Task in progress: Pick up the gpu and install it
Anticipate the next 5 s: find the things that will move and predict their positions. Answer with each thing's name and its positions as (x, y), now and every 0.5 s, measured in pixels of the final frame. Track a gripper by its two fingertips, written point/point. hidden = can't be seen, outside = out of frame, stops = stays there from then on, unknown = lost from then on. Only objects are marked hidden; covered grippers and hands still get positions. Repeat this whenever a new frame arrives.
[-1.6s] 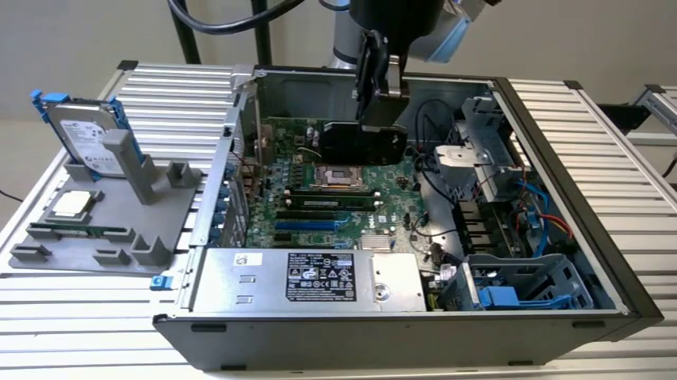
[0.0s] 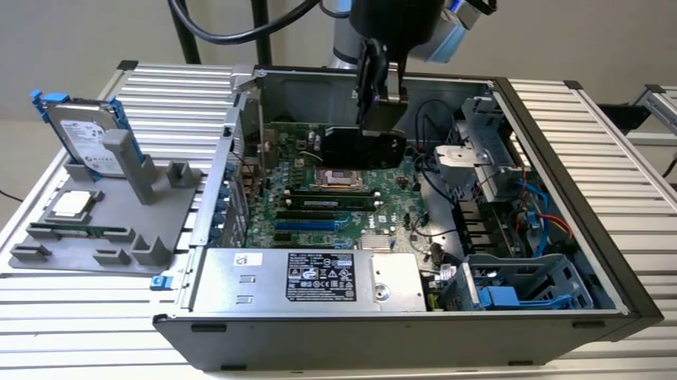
graphics card with black cooler: (335, 146) (336, 148) (336, 150) (337, 152) (337, 153) (337, 155) (337, 157) stops
gripper: (362, 144)/(362, 144) (362, 146)/(362, 146) (363, 148)/(363, 148) (363, 150)/(363, 150) (363, 152)/(363, 152) (363, 153)/(363, 153) (363, 154)/(363, 154) (362, 157)/(362, 157) stops

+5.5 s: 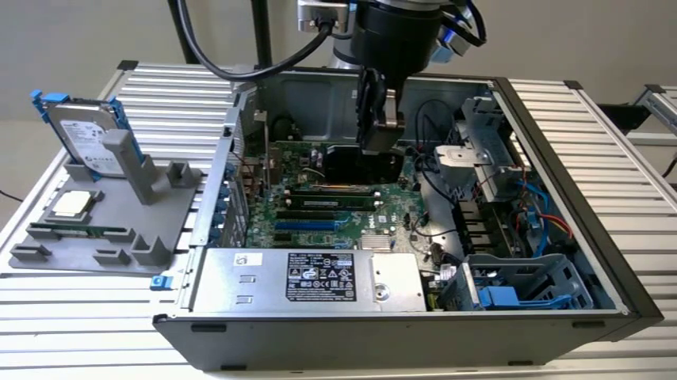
graphics card with black cooler: (335, 163) (335, 165) (335, 166) (334, 167) (334, 167) (334, 167) (334, 168) (333, 171) (331, 173) (329, 175) (327, 179)
gripper: (361, 161)/(361, 161) (361, 163)/(361, 163) (361, 165)/(361, 165) (361, 165)/(361, 165) (361, 165)/(361, 165) (361, 166)/(361, 166) (359, 167)/(359, 167) (357, 170)/(357, 170) (355, 173)/(355, 173) (353, 175)/(353, 175) (351, 177)/(351, 177)

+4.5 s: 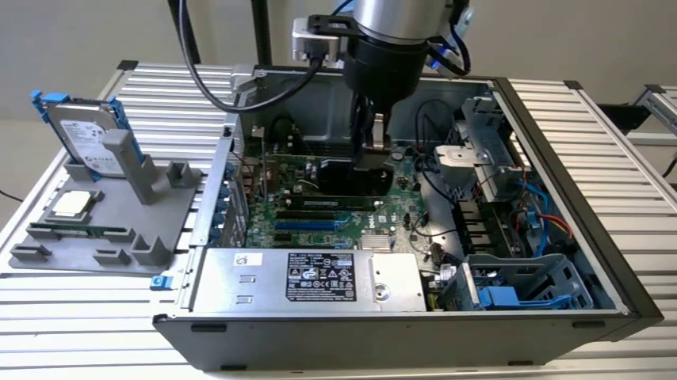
graphics card with black cooler: (329, 175) (327, 179) (324, 182) (322, 186) (321, 189) (319, 192) (317, 196) (315, 198) (313, 200) stops
gripper: (353, 175)/(353, 175) (351, 177)/(351, 177) (348, 182)/(348, 182) (345, 186)/(345, 186) (342, 191)/(342, 191) (341, 194)/(341, 194) (340, 196)/(340, 196) (337, 198)/(337, 198) (333, 199)/(333, 199) stops

